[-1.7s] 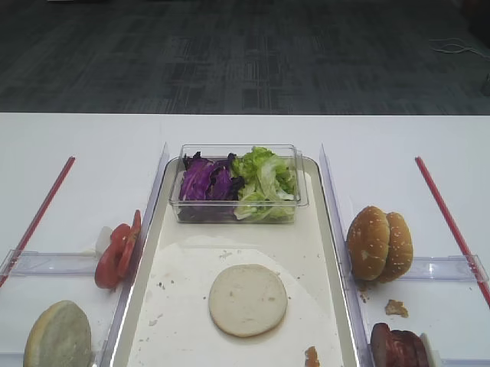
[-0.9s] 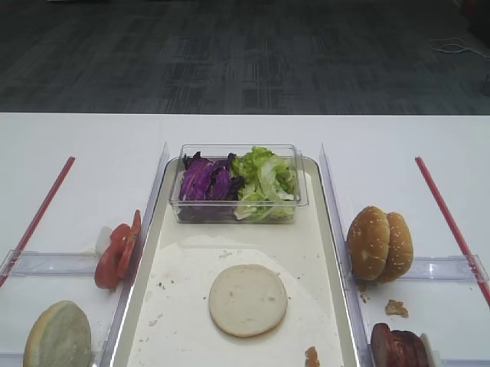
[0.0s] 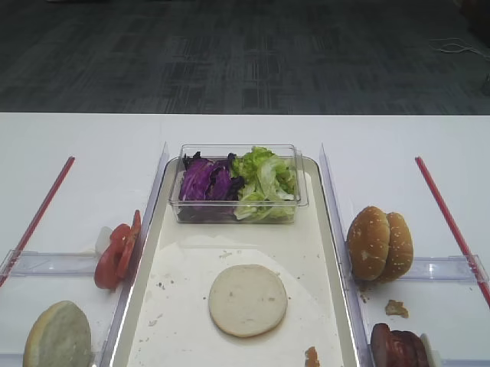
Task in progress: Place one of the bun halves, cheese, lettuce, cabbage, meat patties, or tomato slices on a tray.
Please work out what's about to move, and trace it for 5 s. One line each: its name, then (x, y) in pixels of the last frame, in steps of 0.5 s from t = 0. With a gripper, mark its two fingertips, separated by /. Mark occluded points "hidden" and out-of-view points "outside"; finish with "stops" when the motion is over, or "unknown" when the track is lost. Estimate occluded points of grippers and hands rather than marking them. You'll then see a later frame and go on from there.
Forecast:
robot's right gripper: outside (485, 88)/outside (372, 81)/(418, 83) (281, 116)/(320, 114) (258, 141)/(295, 139) (251, 162)/(286, 160) (246, 179)/(279, 177) (248, 182)/(277, 181) (257, 184)/(279, 182) (264, 184)/(273, 183) (269, 186)/(272, 186)

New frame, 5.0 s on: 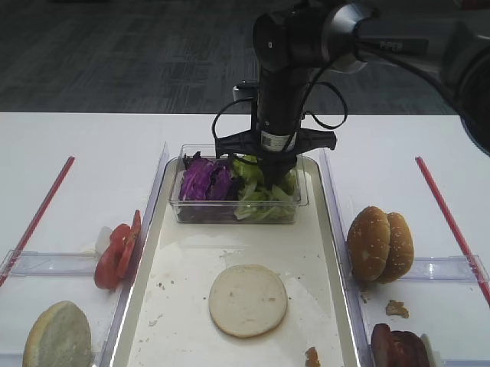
green lettuce leaf: (265, 174) (258, 175) (250, 176) (244, 215) (240, 279) (246, 290) (247, 292) (246, 292) stops
robot's right gripper: (269, 185)/(272, 185) (262, 169)/(264, 169) (248, 162)/(251, 162) (235, 212)/(238, 211) (236, 290)/(239, 288) (236, 298)/(239, 297) (239, 299)/(242, 298) (226, 304)/(256, 294) (225, 310)/(268, 295) (215, 272)/(258, 259) (232, 223)/(270, 218)

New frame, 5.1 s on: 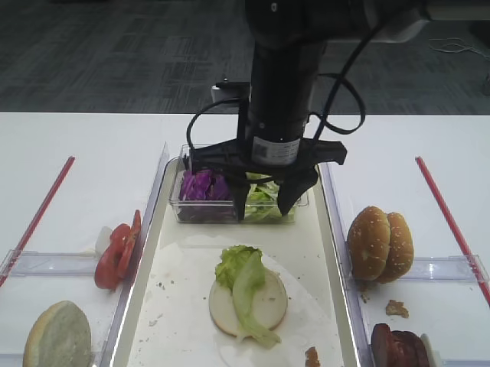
robot's right gripper: (241, 214)/(276, 211) (298, 166)/(331, 166) (390, 127)/(424, 128) (424, 123)/(458, 124) (456, 125)/outside outside outside outside stops

